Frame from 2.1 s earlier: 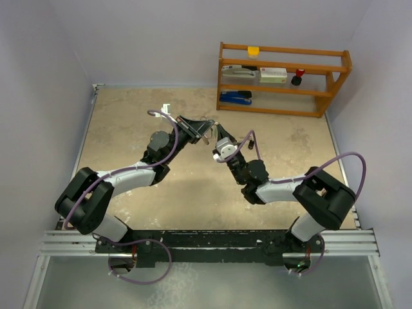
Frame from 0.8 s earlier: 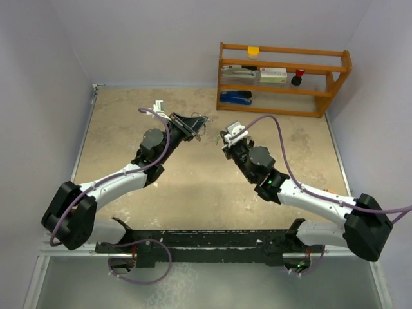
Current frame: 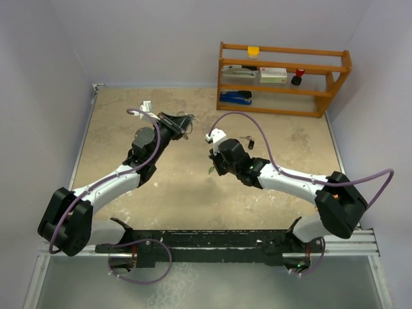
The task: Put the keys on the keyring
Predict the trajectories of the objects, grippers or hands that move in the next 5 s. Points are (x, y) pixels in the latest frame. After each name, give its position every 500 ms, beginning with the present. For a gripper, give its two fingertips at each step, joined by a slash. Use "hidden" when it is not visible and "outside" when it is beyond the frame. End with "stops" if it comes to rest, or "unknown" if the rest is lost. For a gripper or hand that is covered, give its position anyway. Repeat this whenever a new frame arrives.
key with green tag: (211, 169) (209, 176) (209, 181) (209, 181) (209, 180) (210, 180) (209, 180) (208, 180) (207, 181) (208, 172) (205, 152)
robot's right gripper: (214, 163)/(214, 163) (212, 171)/(212, 171) (206, 175)/(214, 170) (208, 180)/(216, 175) (213, 183)/(221, 178) (215, 183)/(223, 176) (212, 186)/(216, 181) (210, 184)/(211, 182) (210, 183)/(210, 183) (211, 171)/(211, 171) (210, 154)/(210, 154)

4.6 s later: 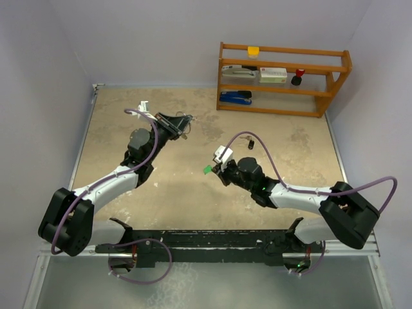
large metal keyring: (184, 125) (192, 125) (196, 126) (196, 126) (196, 126) (197, 126) (198, 126) (198, 125) (200, 124) stops
key with green tag: (209, 169) (204, 147) (203, 130) (205, 126) (206, 125) (207, 124) (207, 124) (208, 123) (208, 121) stops
robot's left gripper: (190, 116)/(190, 116) (199, 117)/(199, 116) (204, 119)/(204, 119) (204, 119)/(204, 119) (204, 119)/(205, 119) stops
robot's right gripper: (212, 169)/(212, 169) (208, 149)/(208, 149) (205, 131)/(205, 131) (206, 127)/(206, 127) (206, 126)/(206, 126) (205, 126)/(205, 126) (207, 124)/(207, 124) (208, 123)/(208, 123) (210, 122)/(210, 122) stops

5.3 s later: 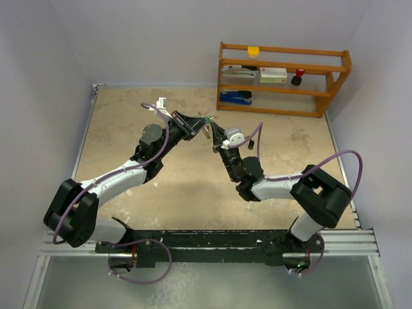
robot's right gripper: (213, 121)/(213, 121) (212, 122)/(212, 122) (212, 122)/(212, 122) (212, 120)/(212, 120) (213, 120)/(213, 120) (214, 119)/(214, 119) (215, 118)/(215, 118) (216, 116)/(216, 116) (216, 113)/(216, 113) (217, 112)/(217, 112) (220, 114)/(220, 114)

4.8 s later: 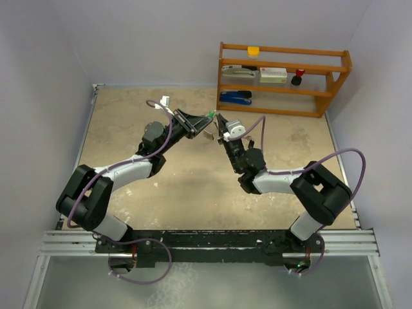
key with green tag: (212, 115) (216, 118) (216, 119) (214, 122) (214, 123) (214, 124) (212, 124) (213, 124) (212, 123) (208, 120) (206, 118)
robot's left gripper: (212, 119)/(212, 118) (211, 118)/(212, 118) (211, 118)/(211, 118) (210, 122)/(210, 122) (209, 126)/(209, 126) (206, 126)/(206, 125) (204, 120)/(204, 120) (203, 120)/(203, 120) (201, 118)/(202, 117) stops
robot's right gripper: (219, 113)/(219, 113) (219, 116)/(219, 116) (218, 117)/(218, 117) (218, 118)/(218, 118) (218, 119)/(218, 119) (217, 122)/(218, 122) (228, 130)/(234, 127) (214, 144)/(224, 138) (203, 145)/(213, 136) (196, 133)/(205, 126) (199, 126)/(201, 125)

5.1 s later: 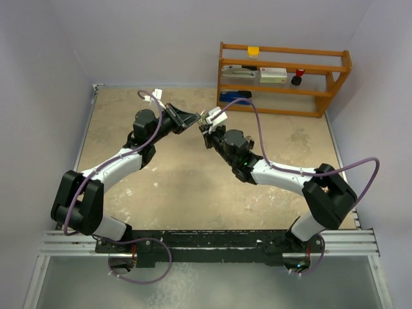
large metal keyring: (202, 123) (212, 119) (222, 116) (212, 124) (205, 127) (204, 127) (205, 126) (207, 126) (206, 125) (204, 123) (203, 121)
key with green tag: (205, 118) (212, 122) (219, 125) (211, 132) (205, 137) (204, 136) (203, 133) (205, 135) (205, 133) (203, 131) (202, 128)
robot's left gripper: (199, 116)/(199, 116) (187, 110)/(193, 105) (184, 115)/(190, 110) (190, 113)/(195, 110) (193, 115)/(197, 112) (201, 118)/(204, 116) (205, 121)/(209, 118) (207, 117)/(210, 115) (210, 113)/(210, 113) stops
robot's right gripper: (201, 125)/(201, 125) (221, 117)/(221, 117) (222, 118)/(222, 118) (213, 125)/(213, 125) (208, 130)/(208, 130) (207, 130)/(207, 130) (206, 126)/(206, 126) (207, 129)/(207, 129) (209, 138)/(221, 129) (215, 138)/(225, 131) (208, 129)/(216, 123)

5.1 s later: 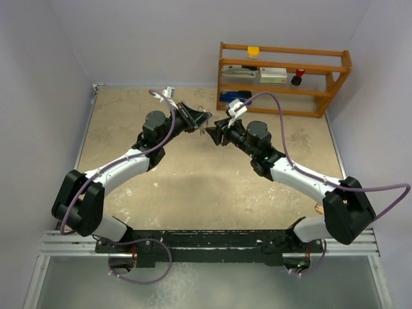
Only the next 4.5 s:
large metal keyring: (202, 120) (204, 120) (209, 122) (214, 128) (214, 130) (212, 127) (207, 127) (202, 120) stops
key with green tag: (202, 127) hidden hidden (209, 135) (210, 137) (208, 133) (205, 134) (211, 135) (209, 137) (207, 139)
robot's left gripper: (211, 114)/(211, 114) (212, 114)/(213, 114) (213, 114)/(215, 114) (203, 106)/(210, 104) (208, 119)/(212, 116) (210, 124)/(215, 120) (220, 119)/(220, 119) (211, 112)/(212, 112) (209, 115)/(210, 115) (213, 117)/(214, 117)
robot's right gripper: (206, 128)/(213, 123) (204, 124)/(208, 121) (204, 123)/(204, 123) (215, 136)/(216, 135) (213, 133)/(213, 133) (211, 131)/(211, 130) (207, 133)/(209, 131) (220, 136)/(228, 130) (215, 137)/(222, 132) (205, 137)/(212, 130)

